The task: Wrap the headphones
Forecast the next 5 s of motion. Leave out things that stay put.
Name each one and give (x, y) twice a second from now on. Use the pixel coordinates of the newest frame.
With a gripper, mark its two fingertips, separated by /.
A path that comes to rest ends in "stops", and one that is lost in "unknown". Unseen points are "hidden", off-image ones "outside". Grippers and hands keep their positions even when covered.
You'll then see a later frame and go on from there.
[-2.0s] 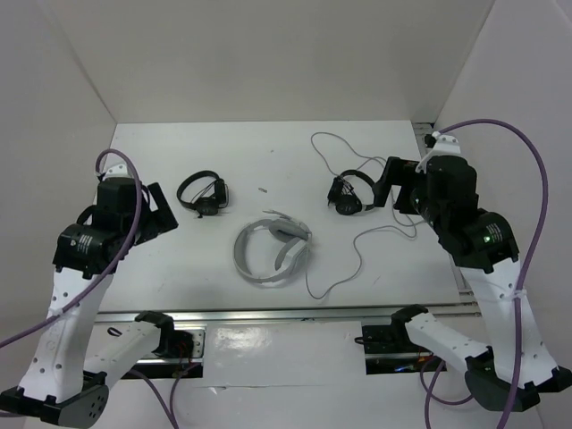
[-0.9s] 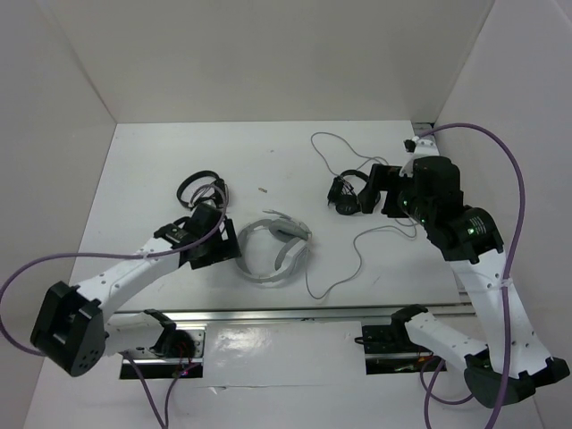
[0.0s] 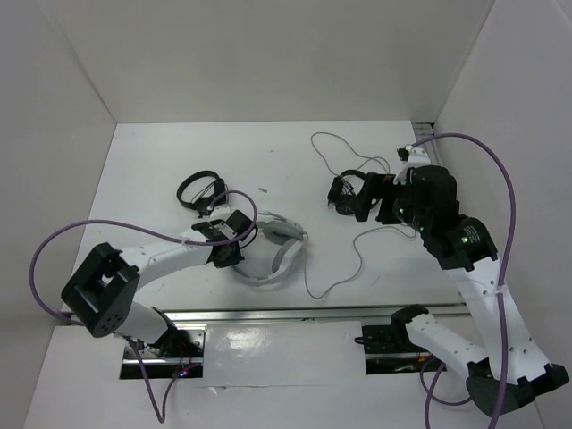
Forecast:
white headphones with grey cable: (269, 250) (240, 196) (233, 182) (225, 175) (215, 168) (232, 200) (263, 240) (286, 269) (289, 279) (290, 277) (285, 272)
robot's left gripper: (229, 261)/(230, 260) (191, 208)/(192, 208) (181, 190)/(182, 190) (172, 186)/(173, 185) (160, 182)/(160, 181) (186, 195)/(187, 195) (223, 225)/(224, 226) (255, 241)/(256, 241) (262, 245)/(262, 246) (264, 245)/(264, 245) (255, 243)/(255, 243)
robot's right gripper: (350, 202)/(382, 202) (320, 238)/(330, 220) (300, 229)/(308, 209) (283, 243)/(288, 232) (284, 240)/(284, 239) (295, 227)/(296, 227) (331, 205)/(331, 205) (317, 205)/(317, 205) (315, 196)/(315, 196) (302, 202)/(302, 201) (299, 200)/(299, 200)

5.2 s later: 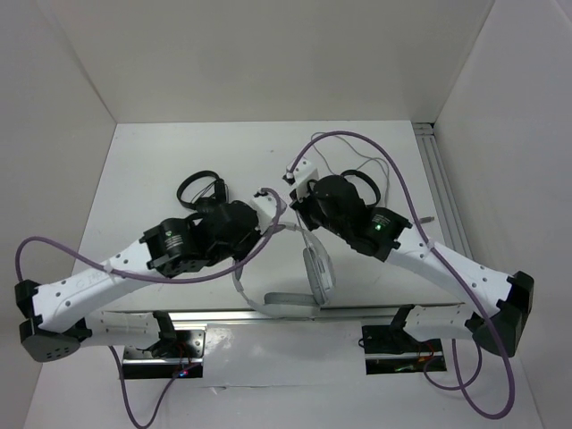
white headphones with grey cable: (283, 271) (274, 273) (270, 221) (264, 160) (251, 121) (244, 155) (251, 233) (291, 255) (286, 244) (271, 200) (257, 152)
black headphones: (354, 192) (354, 192) (354, 192) (354, 192) (354, 192) (354, 192) (354, 192) (354, 192) (354, 193) (353, 197) (347, 208)
robot's left gripper: (254, 240)/(255, 240) (246, 235)/(247, 235) (243, 209)/(244, 209) (205, 147)/(206, 147) (199, 120)/(200, 120) (194, 151)/(195, 150) (209, 221)/(210, 222) (249, 234)/(250, 235) (244, 221)/(245, 221) (224, 176)/(225, 177) (191, 143)/(192, 143)
robot's right gripper: (297, 204)/(297, 204) (283, 218)/(285, 216) (262, 224)/(271, 210) (255, 240)/(257, 236) (257, 280)/(257, 280) (258, 279)/(258, 279) (302, 212)/(302, 212) (336, 171)/(337, 171) (307, 168)/(307, 168) (263, 205)/(266, 201) (243, 243)/(244, 240)

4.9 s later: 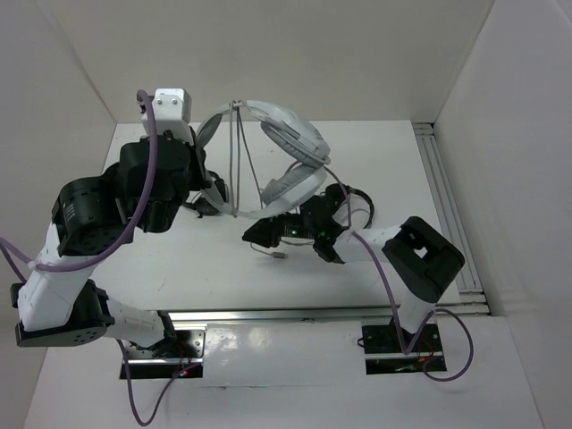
white headphones with grey cable: (262, 159) (238, 128) (233, 134) (235, 163) (255, 234) (270, 256) (267, 262) (263, 249) (259, 229) (266, 212) (249, 190)
robot's left gripper: (200, 150)/(201, 150) (179, 132)/(180, 132) (170, 132)/(171, 131) (183, 162)/(183, 162) (215, 220)/(216, 220) (224, 239)/(225, 240) (227, 245)/(228, 246) (219, 224)/(220, 224) (217, 198)/(218, 199) (218, 185)/(219, 186) (194, 169)/(195, 169)
robot's right gripper: (242, 236)/(244, 233) (249, 255)/(249, 255) (239, 297)/(239, 297) (245, 299)/(245, 298) (283, 225)/(284, 224) (317, 184)/(323, 182) (324, 158)/(325, 158) (287, 180)/(288, 179) (232, 211)/(236, 206) (229, 212)/(229, 212) (235, 247)/(237, 243)

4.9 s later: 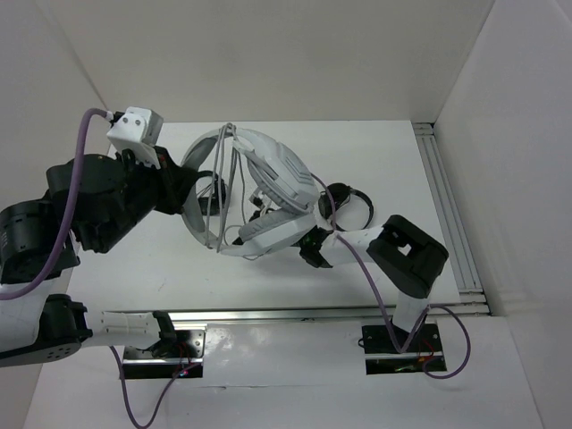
white headphones with grey cable: (249, 191) (246, 186) (250, 186) (251, 185) (250, 182) (238, 168) (222, 133) (234, 175) (247, 218) (269, 250) (283, 258)
robot's left gripper: (195, 171)/(196, 172) (191, 168)/(192, 168) (194, 168)/(195, 168) (196, 168)/(197, 168) (196, 167)/(197, 168) (179, 161)/(180, 161) (161, 140)/(162, 140) (178, 163)/(179, 163) (206, 214)/(207, 214) (228, 227)/(229, 227) (246, 238)/(247, 238)
robot's right gripper: (233, 243)/(233, 242) (257, 204)/(269, 190) (243, 210)/(252, 189) (223, 221)/(228, 209) (213, 214)/(217, 207) (216, 226)/(220, 219) (219, 276)/(220, 264) (243, 250)/(250, 237) (276, 216)/(287, 206) (297, 194)/(310, 185) (302, 175)/(315, 170)

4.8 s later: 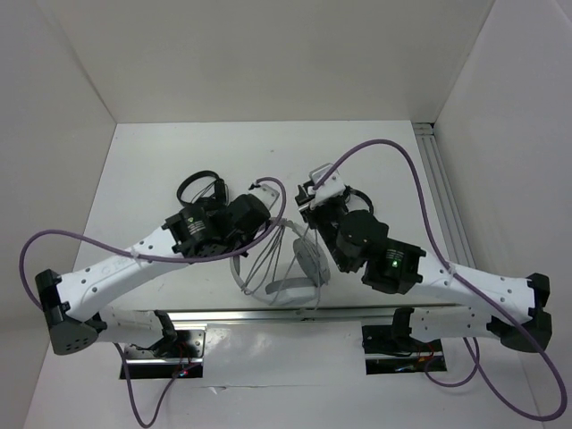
white headphones with grey cable: (280, 262) (286, 254) (286, 249) (275, 231) (259, 194) (253, 178) (249, 167) (248, 165) (246, 159) (239, 138) (235, 129)
robot's left gripper: (242, 237)/(243, 238) (248, 236)/(249, 236) (246, 233)/(247, 233) (234, 198)/(235, 199) (210, 181)/(211, 181) (206, 170)/(206, 171) (198, 162)/(199, 162) (199, 161)/(200, 161) (196, 159)/(197, 159) (195, 144)/(196, 144) (193, 137)/(194, 136)
robot's right gripper: (299, 184)/(313, 177) (309, 163)/(323, 159) (309, 156)/(340, 147) (304, 178)/(329, 168) (321, 186)/(336, 172) (278, 226)/(284, 205) (255, 232)/(267, 219) (254, 224)/(269, 212) (257, 231)/(259, 230) (266, 242)/(266, 242) (257, 245)/(277, 226)

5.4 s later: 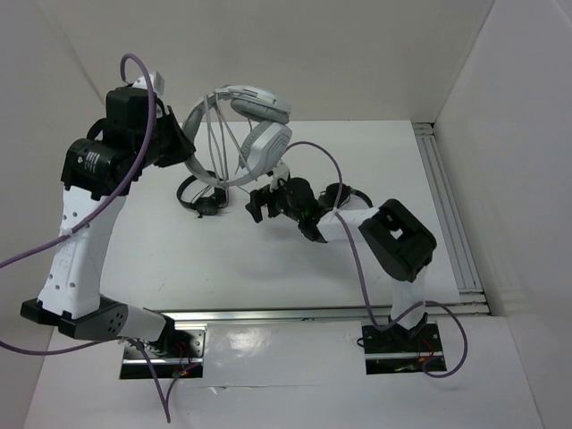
white headphones with grey cable: (236, 136) (233, 134) (231, 130) (219, 117) (219, 168) (259, 230) (286, 245) (275, 248) (272, 248) (268, 243) (266, 237)
robot's left gripper: (192, 147)/(192, 147) (186, 152)/(186, 152) (185, 136)/(186, 136) (176, 133)/(176, 133) (177, 174)/(178, 174) (219, 226)/(219, 226) (243, 226)/(244, 226) (238, 224)/(239, 225) (233, 220)/(234, 220) (224, 215)/(225, 216) (224, 221)/(224, 221)
robot's right gripper: (247, 205)/(269, 192) (246, 201)/(252, 197) (261, 235)/(264, 233) (245, 282)/(249, 278) (248, 267)/(252, 261) (300, 187)/(305, 183) (302, 180)/(307, 176) (291, 187)/(299, 177) (300, 190)/(314, 175) (309, 189)/(329, 173) (324, 165)/(356, 156)

